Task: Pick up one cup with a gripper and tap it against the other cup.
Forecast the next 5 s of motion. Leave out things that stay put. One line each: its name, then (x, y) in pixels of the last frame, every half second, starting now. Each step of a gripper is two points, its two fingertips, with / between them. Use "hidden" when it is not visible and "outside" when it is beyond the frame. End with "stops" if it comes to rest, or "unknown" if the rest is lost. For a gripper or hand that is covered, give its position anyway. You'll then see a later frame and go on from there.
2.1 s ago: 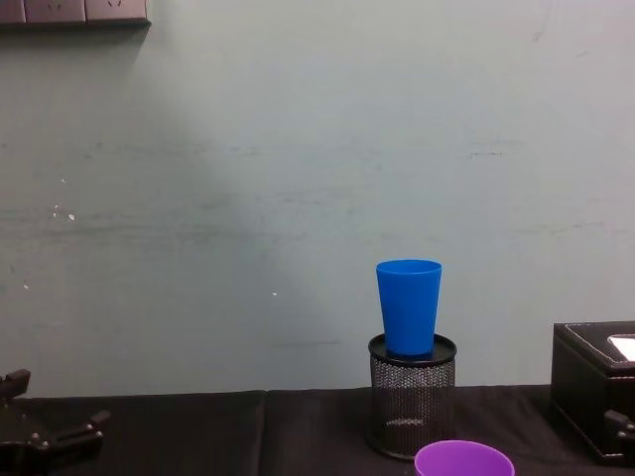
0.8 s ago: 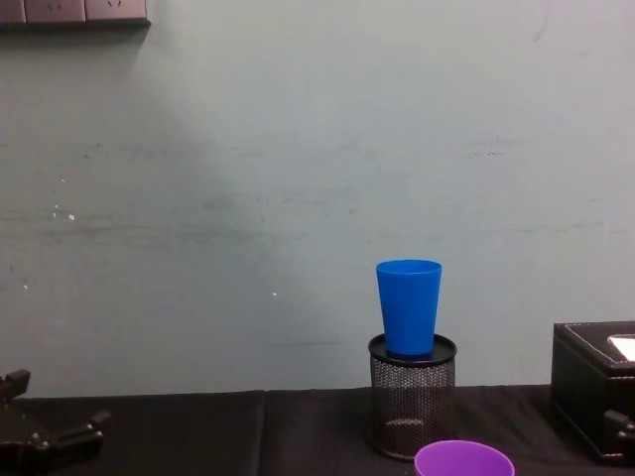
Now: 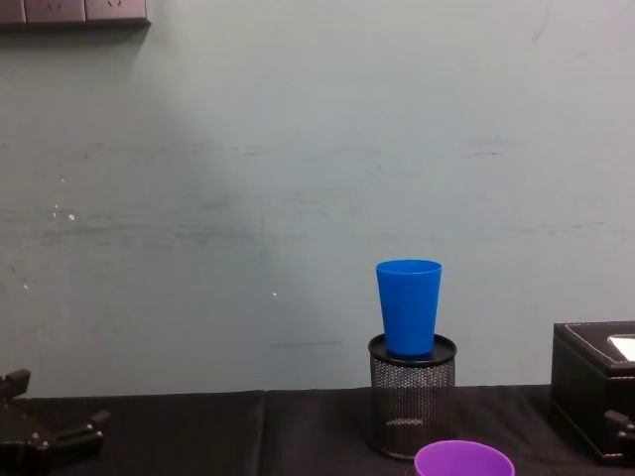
purple plastic cup: (463, 474) (463, 474) (463, 474) (463, 474) (464, 470) (464, 466) (464, 462) (463, 373) (460, 326) stops
robot's right gripper: (612, 422)/outside outside outside outside/(519, 474) outside/(481, 456) outside/(478, 457) (421, 470)/(468, 436) (421, 352)/(467, 325) (417, 294)/(463, 272) (417, 298)/(462, 276) (417, 300)/(462, 278)

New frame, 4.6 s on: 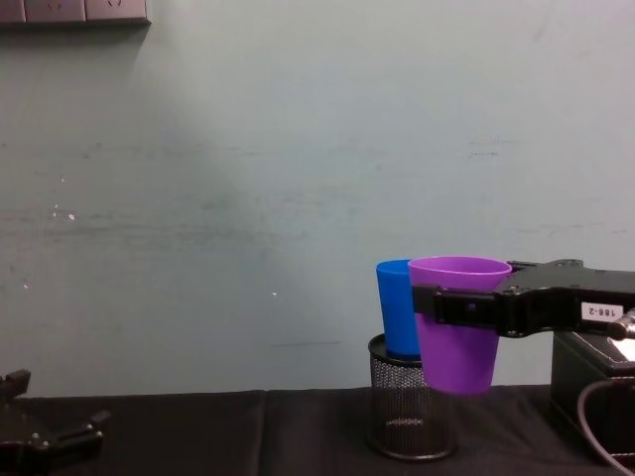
purple plastic cup: (459, 322) (459, 324) (459, 324) (459, 324) (459, 324) (453, 320) (446, 313) (440, 298) (433, 282) (426, 268) (421, 262)
robot's right gripper: (417, 298)/(462, 277) (417, 300)/(462, 279) (417, 300)/(462, 278) (417, 300)/(462, 278) (417, 300)/(462, 278) (417, 300)/(462, 278) (405, 284)/(449, 265) (404, 268)/(446, 254) (400, 255)/(440, 242) (394, 246)/(434, 234) (388, 241)/(428, 230)

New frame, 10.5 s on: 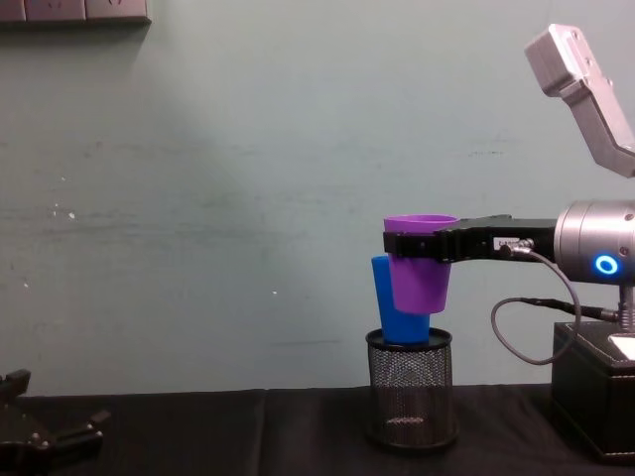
purple plastic cup: (420, 263) (411, 268) (425, 333) (454, 420) (461, 456) (456, 465) (453, 469) (454, 473) stops
robot's right gripper: (388, 242)/(428, 231) (381, 243)/(421, 231) (382, 297)/(428, 278) (413, 431)/(465, 395) (415, 474)/(467, 435) outside/(462, 447) outside/(470, 442) (384, 406)/(455, 359) (525, 385)/(610, 364) (533, 422)/(617, 403) (531, 417)/(616, 398)

